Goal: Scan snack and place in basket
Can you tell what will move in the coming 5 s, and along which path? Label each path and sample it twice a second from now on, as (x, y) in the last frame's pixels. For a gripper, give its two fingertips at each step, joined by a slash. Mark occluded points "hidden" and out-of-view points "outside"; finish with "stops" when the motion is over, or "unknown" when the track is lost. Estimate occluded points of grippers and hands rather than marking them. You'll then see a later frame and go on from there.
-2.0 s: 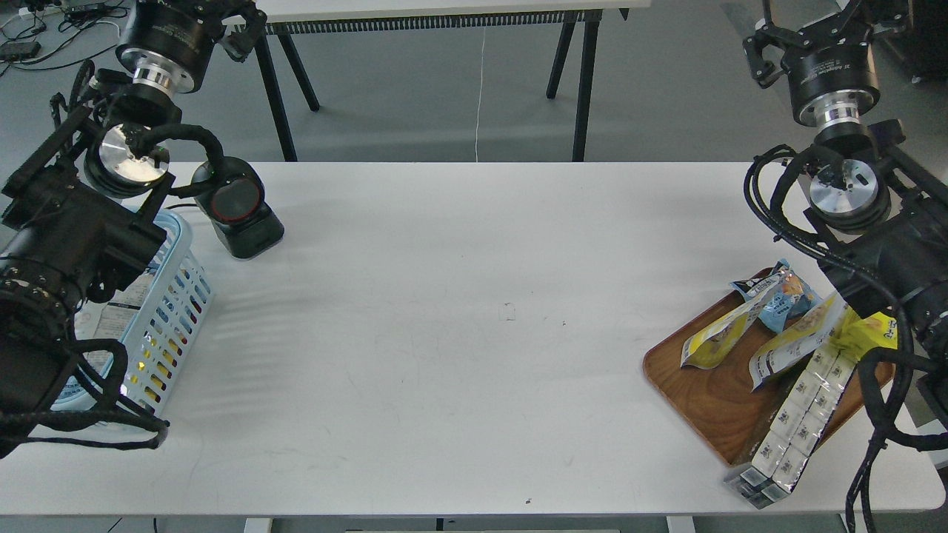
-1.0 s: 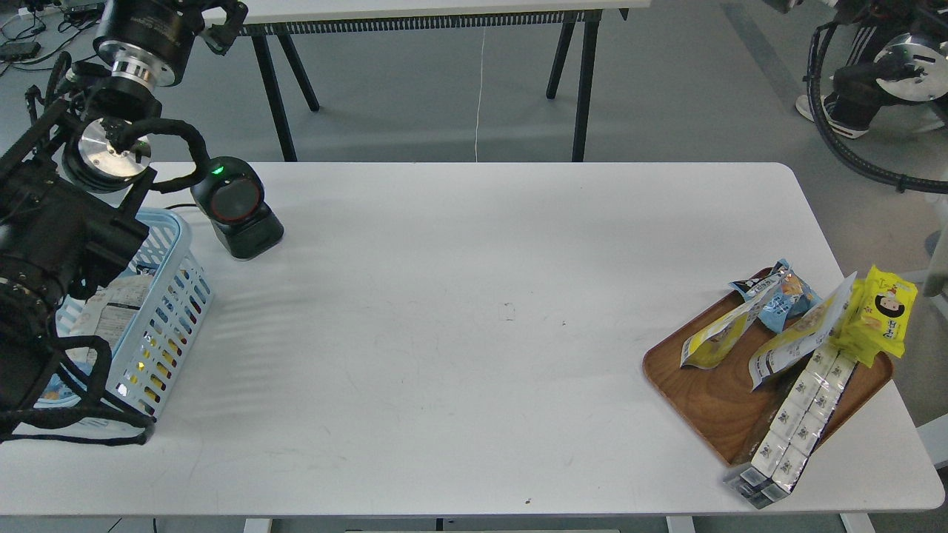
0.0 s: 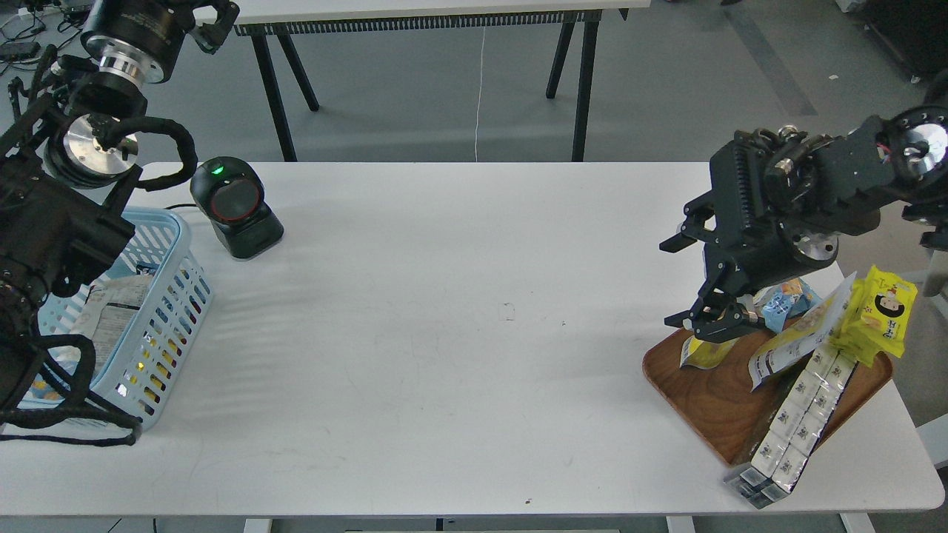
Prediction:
yellow and white snack pouch: (724, 329) (724, 329) (723, 329) (717, 324) (674, 269) (574, 226) (476, 247) (432, 270) (431, 276) (454, 281) (462, 283)
robot's right gripper: (656, 316)/(655, 249) (742, 372)/(734, 307) (722, 324)/(720, 293) (724, 314)/(724, 314) (694, 253)/(694, 253) (589, 211)/(589, 211) (477, 234)/(477, 234) (436, 257)/(436, 257) (434, 262)/(434, 260) (435, 274)/(435, 256) (431, 227)/(441, 159)

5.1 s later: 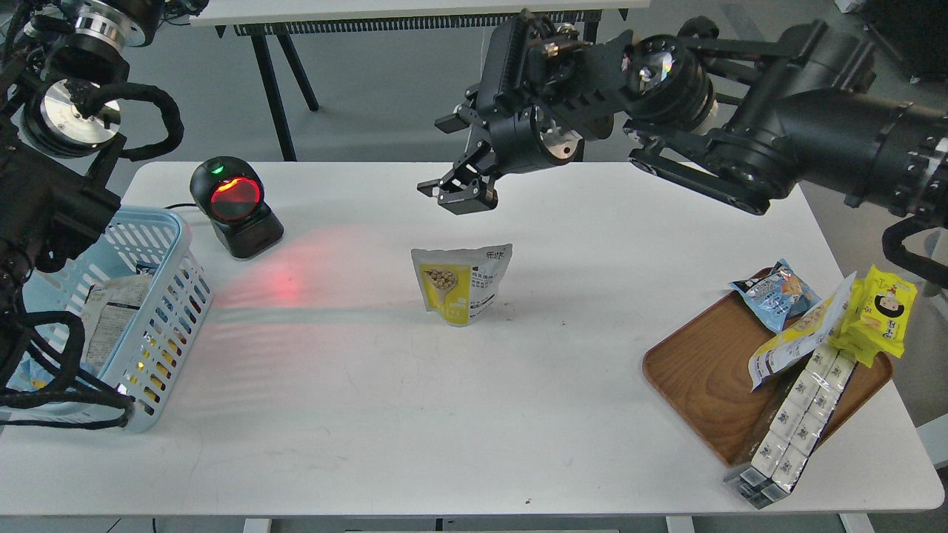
yellow and white snack pouch: (462, 283) (462, 283) (462, 283) (462, 283) (462, 283) (462, 283) (467, 268) (462, 248) (378, 236) (309, 227) (316, 230)
robot's left gripper: outside outside outside (505, 24)/(454, 12) (528, 257)/(506, 204) (469, 276)/(458, 249) (462, 267)/(462, 267) (461, 230)/(461, 230) (319, 197)/(319, 197) (303, 214)/(303, 214) (310, 215)/(310, 215)
robot's right gripper: (426, 198)/(443, 131) outside outside outside (902, 3)/(810, 40) outside/(804, 37) outside/(803, 37) outside/(815, 30) outside/(822, 24) outside/(831, 20) outside/(839, 19)

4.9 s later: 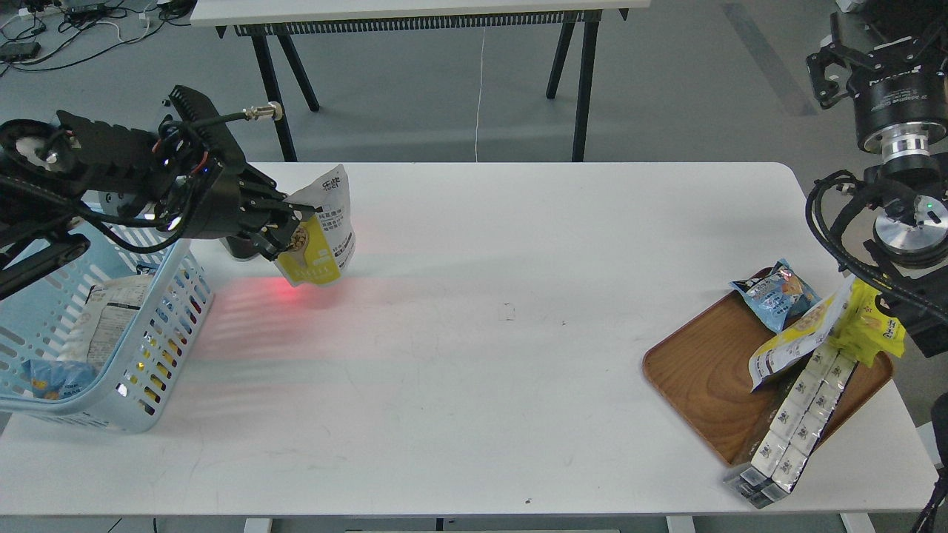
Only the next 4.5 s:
yellow and white snack pouch: (314, 230) (323, 234) (323, 235) (212, 185) (58, 184) (76, 225) (110, 253) (143, 281) stops
robot's left gripper: (309, 214)/(309, 214) (316, 219)/(316, 219) (317, 218)/(317, 218) (194, 169)/(194, 169) (32, 160)/(32, 160) (41, 219)/(36, 217) (90, 213)/(28, 184) outside outside outside/(214, 13)
robot's right gripper: outside/(839, 20) outside/(831, 12) outside/(829, 10) outside/(824, 11) outside/(822, 15) outside/(822, 17) outside/(824, 15) outside/(844, 2) outside outside/(817, 3)

